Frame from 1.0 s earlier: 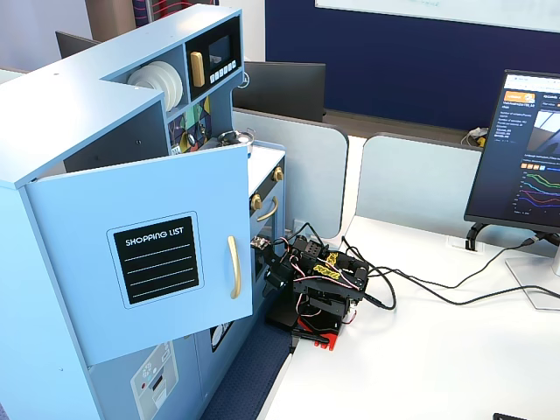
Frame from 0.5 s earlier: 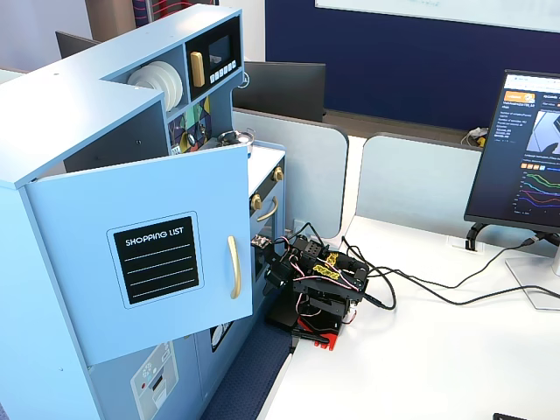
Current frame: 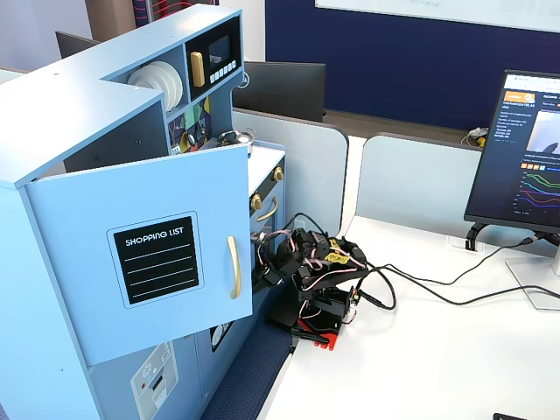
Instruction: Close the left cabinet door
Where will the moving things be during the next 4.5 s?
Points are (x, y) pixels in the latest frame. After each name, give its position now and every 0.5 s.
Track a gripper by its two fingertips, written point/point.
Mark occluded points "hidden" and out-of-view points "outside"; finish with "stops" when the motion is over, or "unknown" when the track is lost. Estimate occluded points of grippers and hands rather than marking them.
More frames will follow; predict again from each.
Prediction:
blue cabinet door with shopping list: (150, 250) (150, 250) (150, 250) (150, 250) (146, 247) (123, 229) (113, 224) stops
black robot gripper: (245, 292)/(249, 295) (243, 265)/(249, 274) (259, 263)/(267, 275) (258, 287)/(268, 298) (236, 294)/(246, 305) (184, 254)/(190, 265) (161, 241)/(164, 252) (197, 251)/(200, 259) (251, 280)/(256, 284) (262, 292)/(266, 295)

